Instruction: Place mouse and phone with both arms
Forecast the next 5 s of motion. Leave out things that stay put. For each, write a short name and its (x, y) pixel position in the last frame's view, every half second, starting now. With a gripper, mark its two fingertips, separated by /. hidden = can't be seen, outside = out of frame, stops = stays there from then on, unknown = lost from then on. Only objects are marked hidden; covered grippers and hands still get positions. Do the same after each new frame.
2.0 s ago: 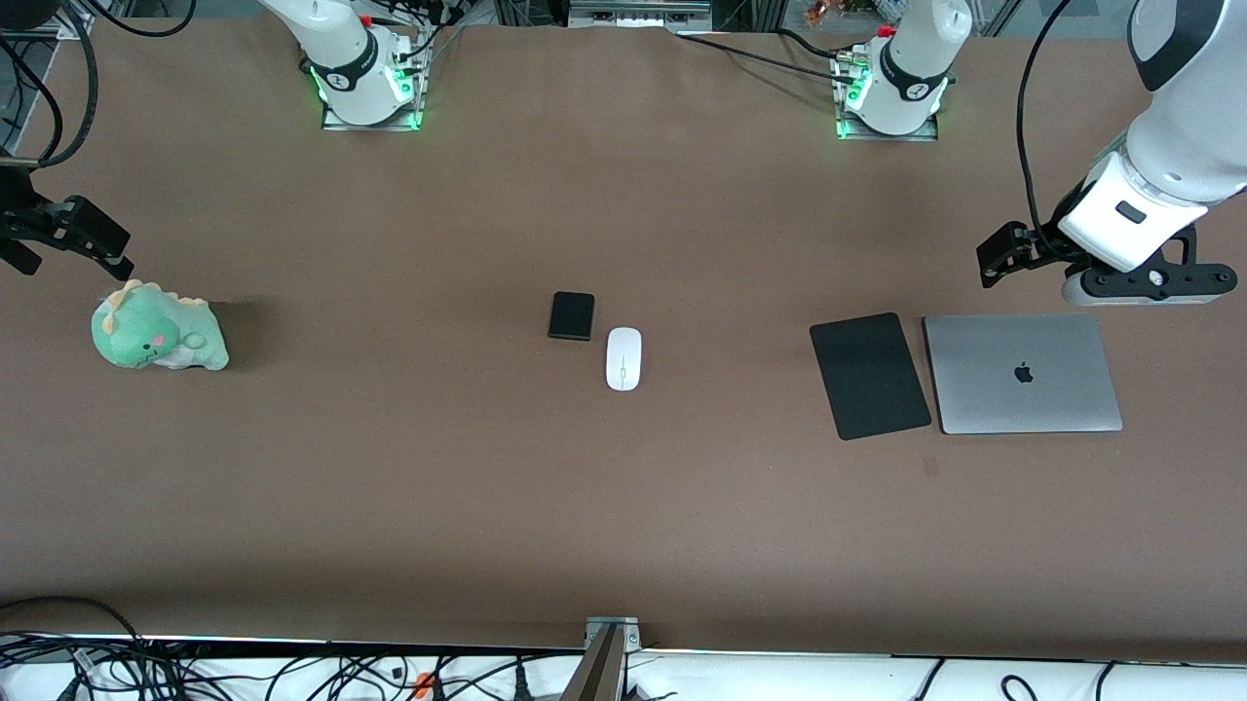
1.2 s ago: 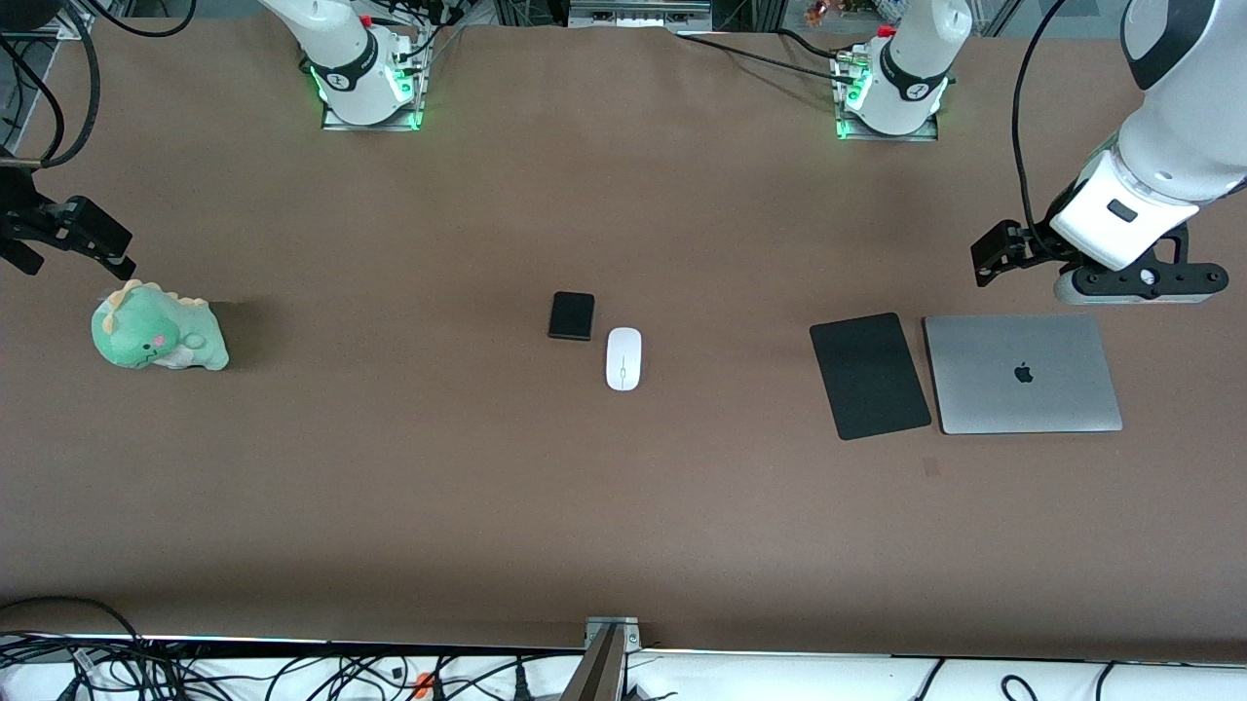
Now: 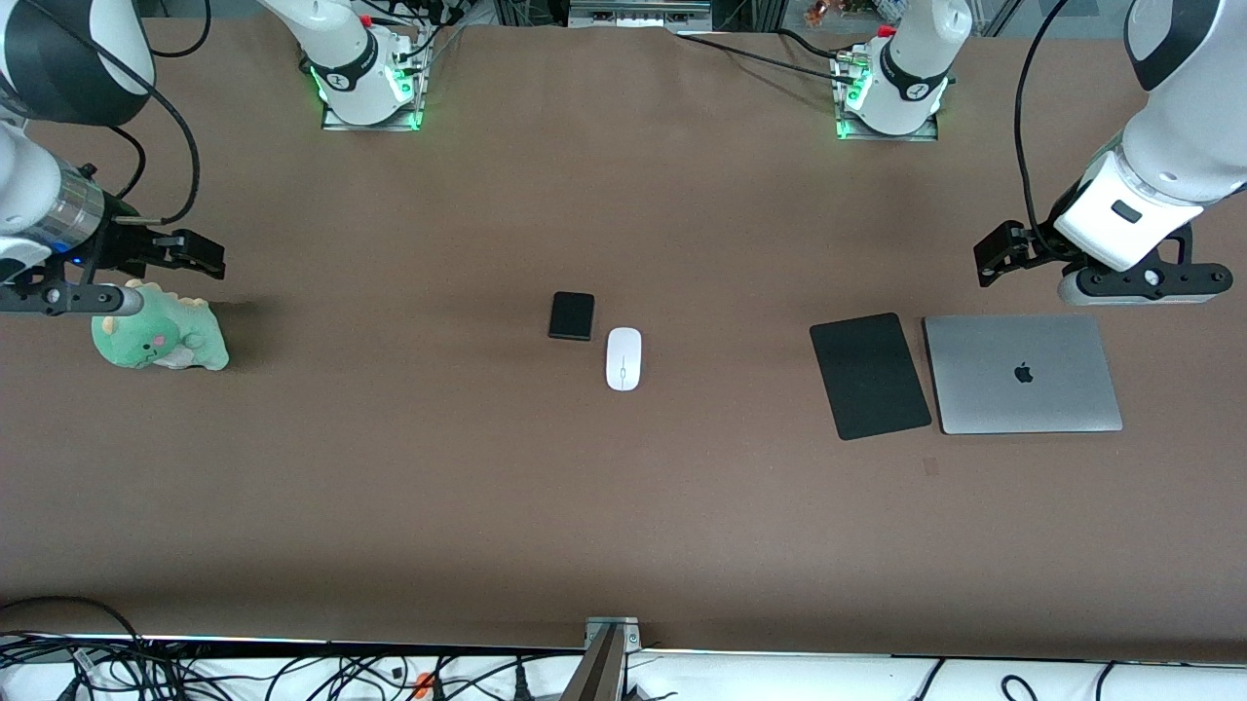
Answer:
small black phone: (571, 315) (571, 315) (571, 315) (571, 315) (571, 315) (571, 315) (571, 315) (571, 315) (556, 323) (495, 347) (402, 362)
robot's left gripper: (983, 279)/(1061, 277) (983, 279)/(1060, 277) (944, 305)/(1018, 306) (861, 323)/(924, 324) (756, 343)/(815, 337) (753, 351)/(811, 344) (753, 352)/(811, 345) (753, 352)/(810, 345) (748, 349)/(805, 343) (697, 343)/(753, 341) (629, 330)/(681, 333)
robot's right gripper: (146, 272)/(219, 273) (205, 287)/(269, 287) (321, 307)/(381, 313) (435, 317)/(491, 328) (518, 318)/(570, 326) (552, 320)/(603, 323) (547, 322)/(596, 324) (547, 323)/(593, 324) (541, 322)/(581, 324) (465, 356)/(507, 351) (371, 375)/(415, 371)

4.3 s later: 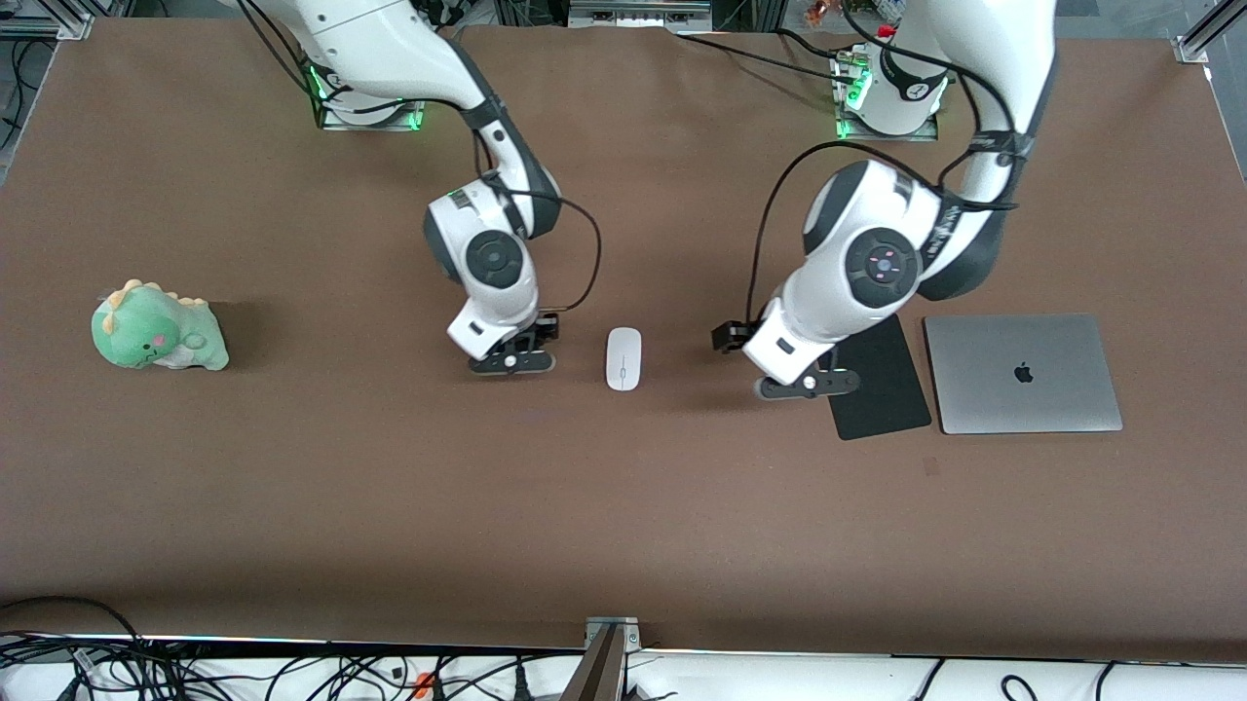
small black phone: (526, 337) (432, 366) (344, 354) (301, 348) (295, 346) stops
white computer mouse: (623, 358) (623, 358) (623, 358) (623, 358) (623, 358) (624, 359) (668, 388) (766, 402) (848, 377) (873, 370) (875, 370)
robot's left gripper: (725, 347)/(782, 342) (645, 332)/(699, 333) (605, 322)/(655, 329) (599, 333)/(648, 342) (599, 339)/(648, 348) (608, 344)/(639, 350) (646, 375)/(679, 383) (750, 389)/(786, 395) (825, 353)/(859, 356) (860, 352)/(892, 350) (851, 360)/(892, 358)
robot's right gripper: (495, 343)/(537, 341) (404, 373)/(448, 367) (315, 361)/(358, 362) (274, 350)/(315, 353) (249, 348)/(290, 350) (268, 353)/(309, 350) (263, 353)/(312, 349) (255, 362)/(305, 357) (221, 357)/(275, 351) (151, 301)/(213, 294) (100, 260)/(168, 255)

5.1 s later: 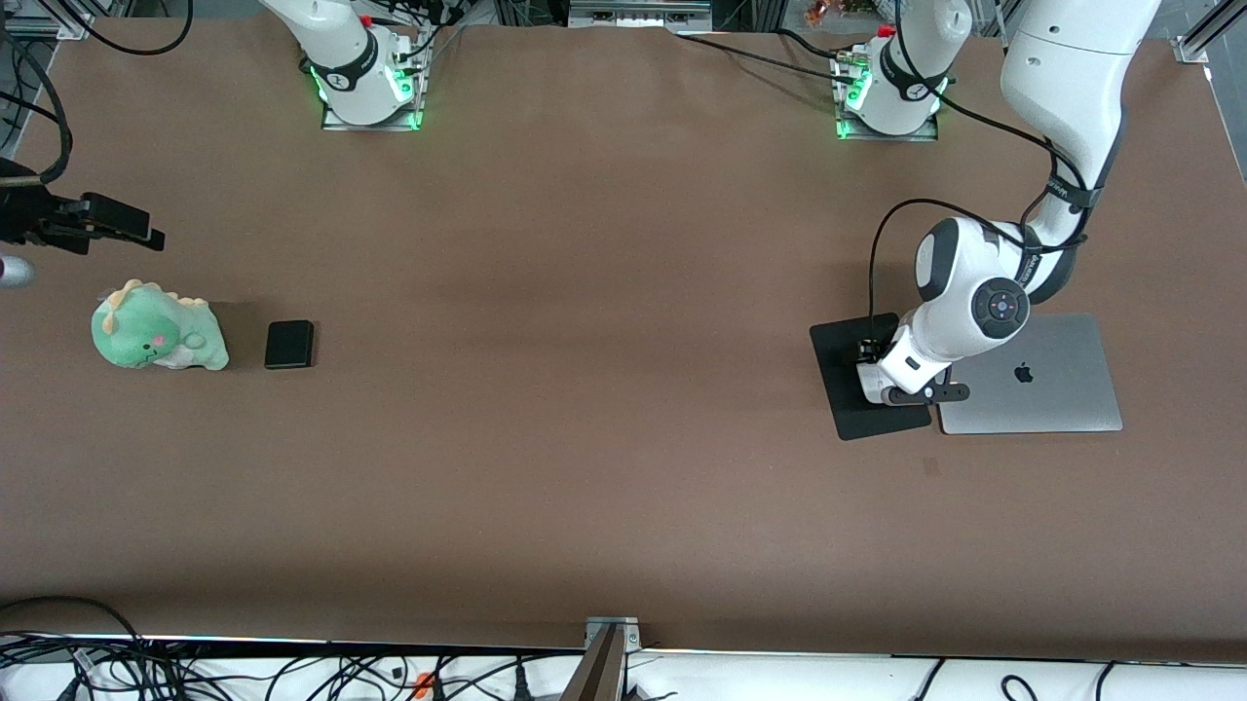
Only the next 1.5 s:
robot's left gripper: (849, 361)/(897, 358) (889, 374)/(941, 371) (945, 316)/(1009, 316) (993, 270)/(1072, 271)

